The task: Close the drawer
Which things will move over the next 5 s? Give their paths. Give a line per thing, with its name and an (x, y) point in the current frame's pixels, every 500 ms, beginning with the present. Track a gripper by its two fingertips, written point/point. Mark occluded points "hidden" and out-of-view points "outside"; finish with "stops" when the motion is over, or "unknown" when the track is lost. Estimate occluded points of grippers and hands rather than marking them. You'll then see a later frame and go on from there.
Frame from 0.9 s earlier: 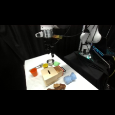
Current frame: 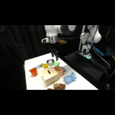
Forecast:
black two-finger gripper: (53, 57)/(57, 60) (56, 58)/(60, 62) (59, 59)/(63, 63) (61, 61)/(65, 64) (61, 62)/(65, 66) (62, 63)/(66, 67) (62, 65)/(66, 69) (63, 67)/(67, 71) (62, 68)/(66, 72) (61, 69)/(65, 73) (60, 70)/(64, 74)

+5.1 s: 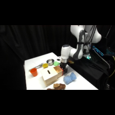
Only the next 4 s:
wooden drawer with red front and black handle: (57, 72) (56, 72) (55, 73) (53, 74) (51, 75) stops
black two-finger gripper: (60, 70)/(64, 74) (59, 70)/(63, 74) (58, 71)/(61, 75) (56, 71)/(59, 76) (55, 72)/(58, 76) (55, 72)/(58, 76) (55, 70)/(58, 74) (54, 65)/(57, 69) (53, 62)/(55, 65)

